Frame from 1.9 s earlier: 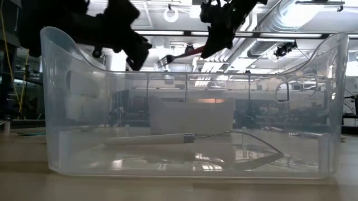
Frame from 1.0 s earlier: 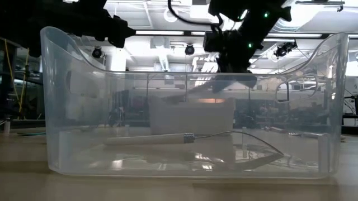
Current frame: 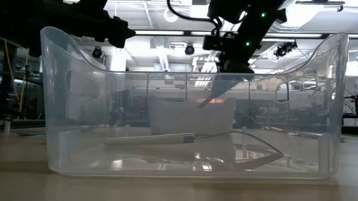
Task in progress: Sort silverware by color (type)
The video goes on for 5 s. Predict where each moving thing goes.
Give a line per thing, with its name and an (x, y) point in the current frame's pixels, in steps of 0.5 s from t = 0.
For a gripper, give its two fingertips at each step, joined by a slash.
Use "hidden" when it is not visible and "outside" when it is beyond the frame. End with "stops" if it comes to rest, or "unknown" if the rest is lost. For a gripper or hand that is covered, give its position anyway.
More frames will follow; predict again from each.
robot's left gripper: (132, 32)/(135, 33) (133, 35)/(136, 37) (133, 37)/(136, 39) (139, 34)/(140, 35) (153, 53)/(153, 53) (54, 74)/(49, 73) outside outside outside (1, 94)/(0, 94) (103, 76)/(103, 76)
robot's right gripper: (213, 97)/(213, 93) (210, 77)/(211, 75) (216, 72)/(216, 72) (222, 65)/(222, 65) (236, 46)/(236, 46) stops

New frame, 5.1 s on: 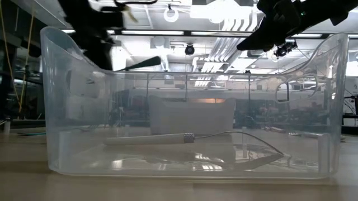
dark teal fork: (125, 69) (162, 62) (175, 80) (177, 88) (180, 97) hidden hidden hidden hidden hidden hidden
robot's left gripper: (117, 75)/(117, 75) (155, 67)/(155, 67) (172, 83)/(172, 83) (177, 96)/(177, 96) (177, 100)/(177, 100) (176, 101)/(176, 101) (175, 99)/(175, 99) (166, 85)/(166, 85) (150, 69)/(150, 69) (146, 54)/(146, 54) (146, 50)/(146, 50)
robot's right gripper: (237, 49)/(237, 49) (236, 47)/(236, 47) (235, 46)/(235, 46) (235, 44)/(235, 44) (235, 44)/(235, 44) (235, 44)/(235, 44) (236, 47)/(236, 47) (238, 51)/(238, 51) (250, 65)/(250, 66) (335, 83)/(332, 85) outside

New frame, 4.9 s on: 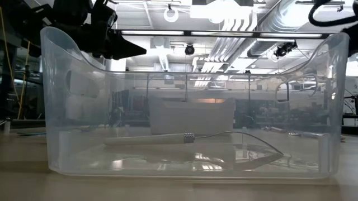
white-handled fork: hidden hidden hidden hidden hidden (305, 18) (269, 63) (234, 108) (216, 130) (202, 146) (199, 150)
robot's left gripper: (146, 51)/(146, 51) (146, 50)/(146, 50) (146, 50)/(146, 50) (146, 50)/(146, 50) (146, 50)/(146, 50) (146, 50)/(146, 50) (146, 51)/(146, 51) (146, 52)/(146, 51) (146, 54)/(146, 54) (145, 56)/(145, 56) (145, 67)/(145, 67)
robot's right gripper: outside outside outside outside (348, 54)/(348, 54) outside outside (207, 8)/(205, 14) (204, 14)/(201, 20) (198, 49)/(198, 49) (225, 43)/(225, 43)

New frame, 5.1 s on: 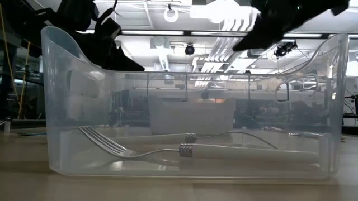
red-handled fork: (274, 130) (274, 130) (274, 130) (274, 130) (274, 130) (268, 125) (258, 112) (231, 73) (197, 81) (191, 95) hidden
robot's right gripper: (232, 51)/(232, 51) (265, 90)/(268, 90) (265, 110)/(273, 109) (268, 128)/(276, 127) (269, 128)/(273, 128) (264, 129)/(265, 129) (257, 112)/(259, 112) (220, 56)/(221, 57) (186, 79)/(187, 79) (185, 98)/(186, 98) (185, 98)/(187, 98)

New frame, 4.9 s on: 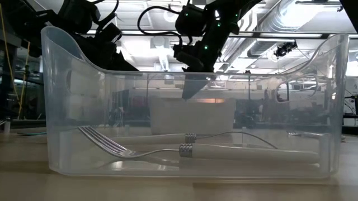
dark teal fork: (55, 132) (55, 132) (55, 132) (55, 132) (55, 132) (55, 132) (55, 132) (55, 132) (62, 127) (81, 114) (136, 84)
robot's left gripper: (143, 74)/(143, 74) (143, 74)/(143, 74) (143, 74)/(143, 74) (138, 76)/(138, 76) (105, 86)/(104, 86) (85, 104)/(87, 104) (80, 118)/(84, 118) (78, 123)/(82, 123) (77, 130)/(78, 131) (93, 118)/(93, 118) (145, 76)/(146, 76)
robot's right gripper: (185, 98)/(187, 98) (183, 83)/(183, 83) (209, 70)/(209, 70) (245, 68)/(245, 68) (251, 73)/(251, 73) stops

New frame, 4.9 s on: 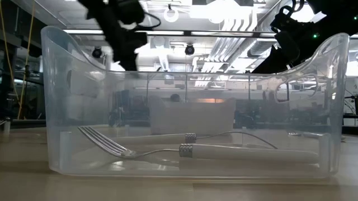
dark teal fork: (130, 84) (177, 84) (178, 90) (179, 97) (180, 101) hidden hidden hidden hidden hidden hidden
robot's left gripper: (139, 78)/(139, 78) (185, 77)/(186, 77) (189, 96)/(189, 96) (189, 95)/(190, 96) (183, 93)/(184, 93) (160, 78)/(160, 78) (145, 69)/(145, 69) stops
robot's right gripper: (252, 74)/(252, 74) (252, 74)/(252, 74) (252, 76)/(252, 76) (253, 76)/(253, 76) (254, 78)/(254, 78) (260, 84)/(260, 84) (269, 84)/(269, 85) (297, 106)/(301, 105) (300, 128)/(307, 127) (299, 137)/(304, 136) (305, 134)/(309, 132)

